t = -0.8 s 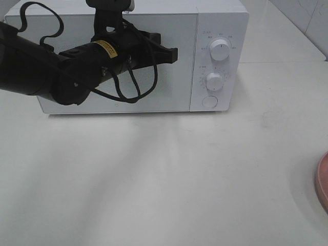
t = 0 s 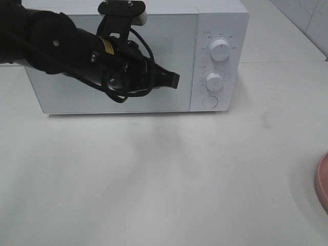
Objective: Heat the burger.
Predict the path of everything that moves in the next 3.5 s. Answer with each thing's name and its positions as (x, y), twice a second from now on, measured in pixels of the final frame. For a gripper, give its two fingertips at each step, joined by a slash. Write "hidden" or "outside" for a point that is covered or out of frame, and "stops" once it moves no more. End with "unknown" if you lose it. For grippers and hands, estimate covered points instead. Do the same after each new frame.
black robot gripper: (178, 81)/(169, 78) (123, 129)/(121, 124) (89, 157)/(92, 152) outside outside outside outside outside

